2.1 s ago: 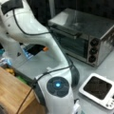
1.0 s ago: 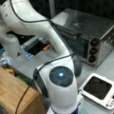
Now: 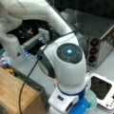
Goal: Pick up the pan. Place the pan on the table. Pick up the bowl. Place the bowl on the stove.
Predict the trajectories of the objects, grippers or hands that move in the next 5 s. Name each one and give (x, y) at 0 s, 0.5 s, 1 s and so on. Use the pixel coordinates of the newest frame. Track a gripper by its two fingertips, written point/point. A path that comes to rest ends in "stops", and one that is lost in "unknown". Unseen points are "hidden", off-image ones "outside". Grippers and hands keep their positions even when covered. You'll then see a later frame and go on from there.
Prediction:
mint green bowl: (82, 100) (91, 90) (100, 81) (104, 78) (106, 77) (107, 77) (105, 78) (102, 80) (101, 82) (100, 83) (100, 83)
orange toy carrot: (83, 103) (91, 94) (99, 84) (103, 82) (105, 80) (106, 80) (104, 82) (101, 84) (100, 85) hidden hidden
gripper: (73, 109)/(74, 109) (83, 95)/(83, 95) (89, 88)/(90, 88) (96, 81)/(96, 80) (97, 80)/(98, 80) (96, 82)/(97, 82) (94, 84)/(95, 84) (92, 86)/(93, 85) (91, 87)/(93, 86) (89, 93)/(98, 85) (88, 93)/(100, 84)

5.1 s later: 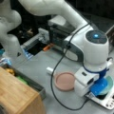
gripper: (88, 93)/(100, 84) (88, 91)/(100, 81) (87, 86)/(100, 76) (87, 78)/(100, 68) (87, 68)/(100, 58) (82, 58)/(94, 47) (77, 52)/(88, 41) (70, 49)/(81, 39) (58, 46)/(69, 37) (54, 48)/(65, 39) (51, 52)/(62, 43)

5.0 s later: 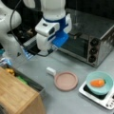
gripper: (51, 52)/(62, 43) (48, 52)/(58, 43) (46, 53)/(56, 45) (47, 57)/(57, 49) (47, 59)/(56, 50) (46, 61)/(56, 52) (46, 62)/(56, 54) (48, 66)/(57, 57) (49, 70)/(58, 61) (49, 71)/(58, 62) (48, 71)/(56, 63)

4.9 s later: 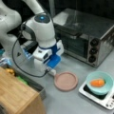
gripper: (48, 71)/(57, 63) (48, 72)/(57, 64) (49, 74)/(57, 65) (49, 76)/(57, 67) (49, 77)/(57, 68) (49, 77)/(57, 68) (49, 77)/(57, 68) (49, 77)/(57, 68) (49, 77)/(57, 68) (49, 77)/(57, 69) (51, 74)/(55, 71)

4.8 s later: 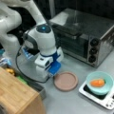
pink pan with white handle: (64, 80) (64, 79) (64, 78) (64, 76) (64, 73) (62, 68) (61, 63) (62, 58) (63, 53) (66, 51) (71, 52)
gripper: (51, 75)/(55, 70) (52, 74)/(54, 72) (52, 72)/(54, 70) (52, 70)/(53, 68) (50, 67)/(52, 65) (49, 63)/(51, 61) (47, 58)/(49, 56) (47, 54)/(49, 52) (47, 48)/(49, 45) (48, 45)/(51, 43) (52, 47)/(55, 45)

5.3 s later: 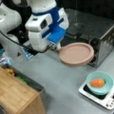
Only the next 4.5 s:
pink pan with white handle: (74, 53) (78, 58) (81, 62) (85, 70) (88, 79) (91, 87) (94, 96) (95, 101) (96, 107) (96, 108)
gripper: (55, 49)/(57, 46) (58, 52)/(61, 49) (61, 57)/(63, 54) (62, 63)/(65, 60) (65, 70)/(67, 67) (67, 77)/(70, 74) (71, 86)/(73, 82) (72, 90)/(74, 87) (73, 96)/(76, 93) (73, 97)/(75, 94)

